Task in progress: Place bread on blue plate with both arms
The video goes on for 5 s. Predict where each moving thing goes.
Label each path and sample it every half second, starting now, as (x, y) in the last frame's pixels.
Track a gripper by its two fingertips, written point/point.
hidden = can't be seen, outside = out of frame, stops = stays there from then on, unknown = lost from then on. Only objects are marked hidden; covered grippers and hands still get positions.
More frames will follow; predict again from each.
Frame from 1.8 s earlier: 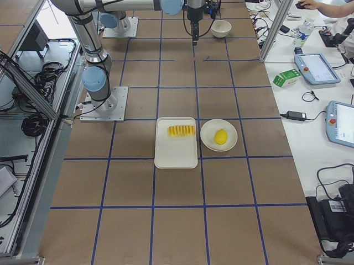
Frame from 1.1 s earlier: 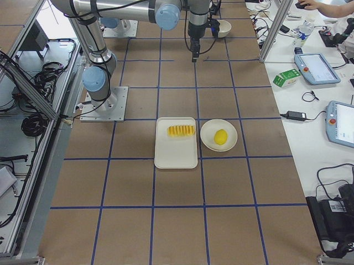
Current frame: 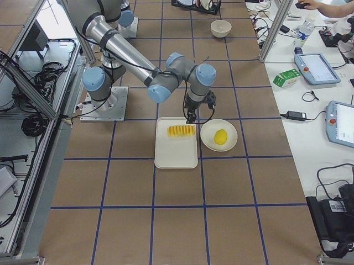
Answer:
yellow ridged bread: (181, 131) (181, 131) (181, 131) (182, 131) (182, 132) (182, 132) (189, 123) (197, 113) (204, 104) (208, 96) (210, 86)
right gripper: (190, 124)/(190, 119) (188, 129)/(188, 124) (186, 133)/(186, 128) (185, 136)/(185, 131) (185, 136)/(185, 131) (185, 136)/(185, 131) (193, 126)/(193, 122) (201, 117)/(201, 112) (208, 107)/(208, 103) (211, 99)/(211, 94) (213, 89)/(213, 84)

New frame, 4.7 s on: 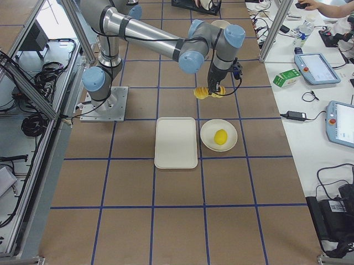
yellow ridged bread: (209, 92) (210, 81) (211, 70) (210, 61) (206, 55) (199, 55) (193, 55) (191, 56) (191, 56) stops
blue plate: hidden hidden hidden hidden (185, 35) (188, 45) (191, 56) stops
right gripper: (212, 95)/(212, 91) (213, 84)/(213, 80) (214, 73)/(214, 69) (213, 63)/(213, 60) (208, 58)/(208, 54) (201, 58)/(201, 54) (193, 57)/(193, 54) (192, 58)/(192, 54) (192, 58)/(192, 55) (193, 59)/(193, 55) (197, 59)/(197, 55)

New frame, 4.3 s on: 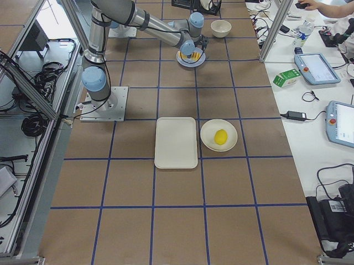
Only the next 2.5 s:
right gripper: (192, 59)/(192, 55) (196, 59)/(196, 55) (199, 59)/(199, 55) (199, 55)/(199, 52) (195, 48)/(195, 45) (191, 43)/(191, 40)

